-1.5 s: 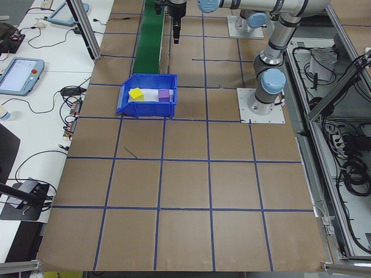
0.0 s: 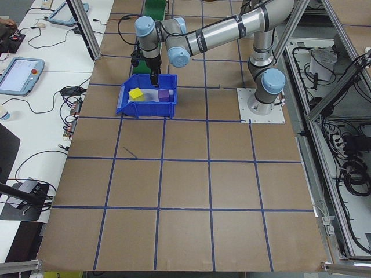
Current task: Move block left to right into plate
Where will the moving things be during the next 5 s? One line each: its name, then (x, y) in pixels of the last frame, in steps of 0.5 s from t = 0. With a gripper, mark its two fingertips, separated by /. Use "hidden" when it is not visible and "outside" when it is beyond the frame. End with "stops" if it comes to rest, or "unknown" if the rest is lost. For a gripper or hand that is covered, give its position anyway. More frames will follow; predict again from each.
purple block: (164, 96) (164, 96) (164, 96) (163, 93) (159, 82) (154, 72) (150, 63) (149, 57) (149, 56) (149, 53) (149, 52)
right gripper: (157, 87)/(154, 85) (158, 92)/(157, 88) (160, 97)/(160, 91) (161, 97)/(161, 90) (157, 85)/(157, 79) (153, 75)/(153, 69) (148, 65)/(149, 60) (146, 59)/(147, 54) (147, 58)/(147, 51) (140, 66)/(140, 60) (132, 82)/(133, 76)

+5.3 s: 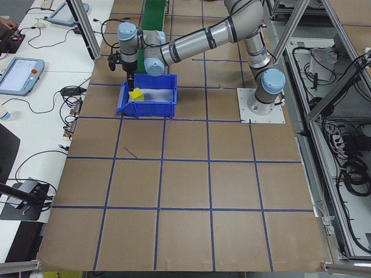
purple block: hidden (150, 44) (151, 41) (151, 38) (151, 35) hidden hidden hidden hidden hidden hidden
yellow block: (136, 96) (136, 96) (136, 96) (136, 96) (137, 93) (140, 79) (142, 64) (144, 57) (143, 57) (145, 57) (146, 56)
right gripper: (131, 92)/(131, 85) (135, 97)/(135, 90) (136, 99)/(135, 92) (136, 100)/(135, 93) (137, 97)/(136, 91) (139, 82)/(139, 76) (141, 67)/(142, 62) (142, 59)/(143, 54) (142, 59)/(142, 54) (143, 57)/(144, 51) (145, 55)/(146, 49)

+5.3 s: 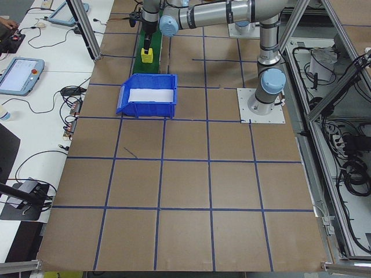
purple block: hidden (154, 14) (155, 11) (155, 7) (156, 2) hidden hidden hidden hidden hidden hidden
yellow block: (147, 56) (147, 52) (148, 48) (148, 45) (149, 42) (150, 39) (150, 35) (151, 32) (151, 29) (151, 26) (152, 23)
right gripper: (146, 54)/(147, 48) (174, 46)/(174, 41) (179, 43)/(179, 38) (179, 42)/(179, 37) (179, 42)/(179, 37) (179, 48)/(179, 43) (179, 54)/(180, 49) (179, 49)/(180, 45) (179, 44)/(180, 40) (179, 40)/(179, 37) (178, 39)/(178, 37)
left gripper: outside (148, 8)/(149, 3) (151, 12)/(152, 6) (153, 8)/(154, 4) (155, 3)/(155, 0) outside outside outside outside outside outside

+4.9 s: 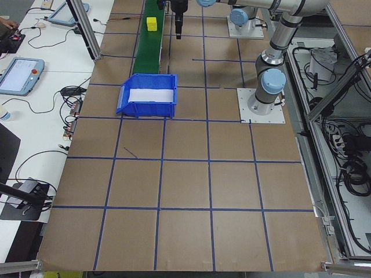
yellow block: (152, 24) (152, 21) (152, 18) (153, 16) (154, 13) hidden hidden hidden hidden hidden hidden
left gripper: outside outside (152, 6)/(152, 2) (151, 15)/(152, 9) (153, 16)/(154, 11) outside outside outside outside outside outside

